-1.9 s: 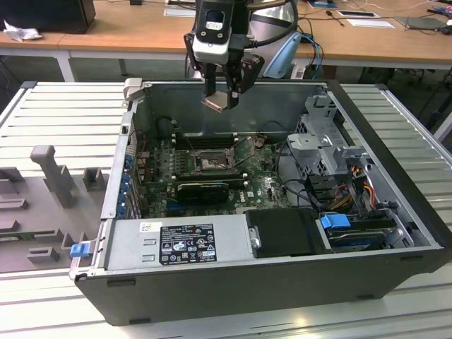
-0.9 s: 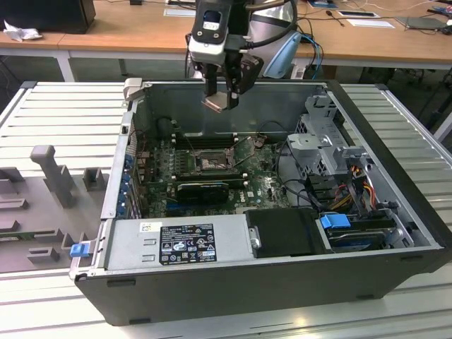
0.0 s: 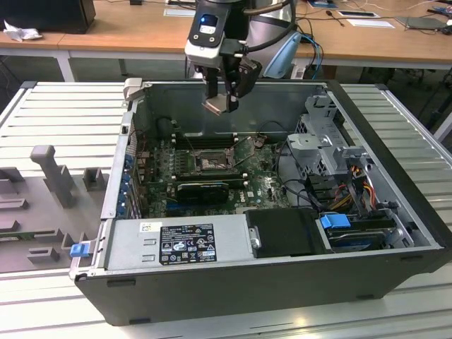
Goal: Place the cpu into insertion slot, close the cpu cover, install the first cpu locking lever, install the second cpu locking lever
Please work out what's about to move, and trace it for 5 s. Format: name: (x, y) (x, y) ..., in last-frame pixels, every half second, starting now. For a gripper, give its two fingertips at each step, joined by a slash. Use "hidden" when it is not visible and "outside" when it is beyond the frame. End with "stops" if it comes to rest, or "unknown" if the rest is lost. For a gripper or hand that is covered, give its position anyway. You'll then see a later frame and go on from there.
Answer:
square silver CPU: (218, 104) (219, 106) (219, 108) (219, 111) (219, 114) (219, 117) (219, 122) (219, 127) (219, 133) (219, 138) (219, 143)
gripper: (231, 111)/(214, 100) (230, 113)/(215, 101) (230, 116)/(216, 103) (229, 119)/(218, 106) (228, 123)/(219, 109) (227, 126)/(220, 112) (225, 132)/(221, 117) (224, 138)/(221, 123) (223, 145)/(220, 130) (223, 149)/(220, 134) (222, 153)/(219, 138)

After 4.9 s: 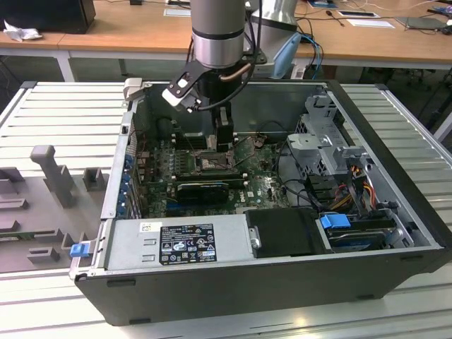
square silver CPU: (219, 143) (217, 146) (215, 150) (214, 152) (214, 155) (213, 157) stops
metal CPU cover frame: (242, 150) (242, 150) (242, 150) (242, 150) (242, 150) (242, 150) (242, 150) (242, 150) (241, 150) (235, 149) (233, 148)
gripper: (222, 152)/(219, 137) (221, 157)/(218, 142) (218, 159)/(216, 144) (217, 161)/(215, 147) (215, 164)/(214, 150) (215, 167)/(213, 153) stops

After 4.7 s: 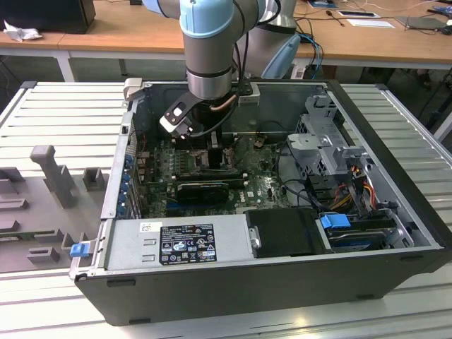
gripper: (215, 169)/(213, 153) (215, 170)/(213, 154) (214, 170)/(213, 154) (215, 169)/(213, 153) (215, 167)/(213, 151) (214, 162)/(214, 156) (214, 158)/(214, 158) (214, 157)/(214, 156) (216, 155)/(216, 155) stops

